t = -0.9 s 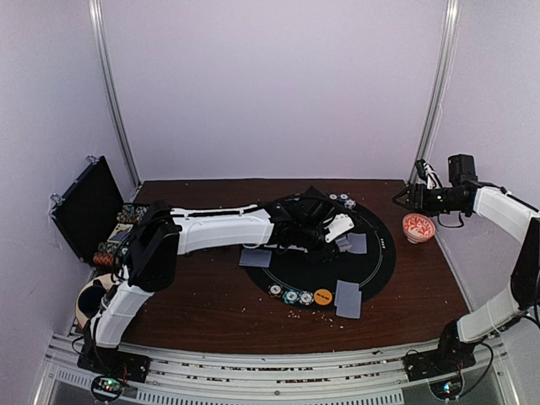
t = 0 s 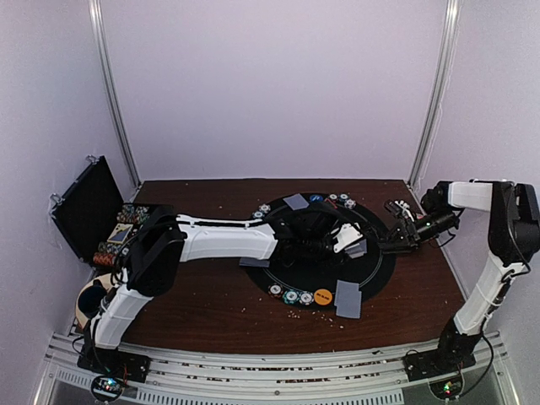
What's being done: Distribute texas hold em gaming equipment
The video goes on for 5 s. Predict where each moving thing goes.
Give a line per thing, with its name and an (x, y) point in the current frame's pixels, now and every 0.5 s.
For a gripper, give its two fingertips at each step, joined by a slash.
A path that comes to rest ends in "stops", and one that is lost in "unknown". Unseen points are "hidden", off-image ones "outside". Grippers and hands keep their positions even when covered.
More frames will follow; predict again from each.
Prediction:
blue-backed card deck: (355, 247) (360, 250) (362, 256) (364, 263) (365, 261) (365, 262) (363, 267) (377, 253) (387, 245) (387, 250) (388, 252)
left gripper: (357, 248)/(348, 257) (361, 251)/(352, 260) (363, 258)/(354, 267) (364, 264)/(355, 273) (365, 262)/(356, 272) (365, 264)/(356, 273) (364, 267)/(354, 277) (338, 267)/(326, 278) (305, 266)/(291, 278) (274, 261)/(262, 275) (273, 258)/(260, 273)
right gripper: (379, 242)/(381, 251) (369, 244)/(375, 256) (366, 244)/(373, 257) (365, 245)/(374, 258) (365, 246)/(375, 259) (364, 248)/(374, 261) (363, 249)/(373, 262) (379, 243)/(384, 251) (391, 242)/(392, 245) (391, 247)/(392, 250) (391, 248)/(393, 252)

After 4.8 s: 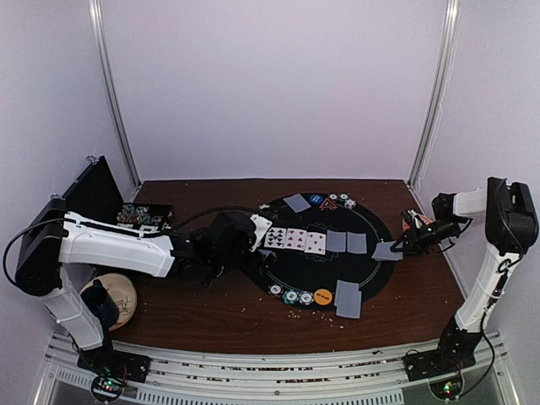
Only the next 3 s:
left gripper: (273, 258)/(261, 273) (272, 258)/(260, 273) (272, 258)/(259, 273) (272, 258)/(259, 273) (253, 242)/(243, 263) (235, 226)/(227, 254) (198, 239)/(194, 264)
right gripper: (391, 247)/(392, 251) (393, 251)/(395, 255) (396, 255)/(397, 258) (394, 260)/(397, 263) (411, 238)/(417, 250) (428, 215)/(439, 237) (444, 211)/(452, 241)

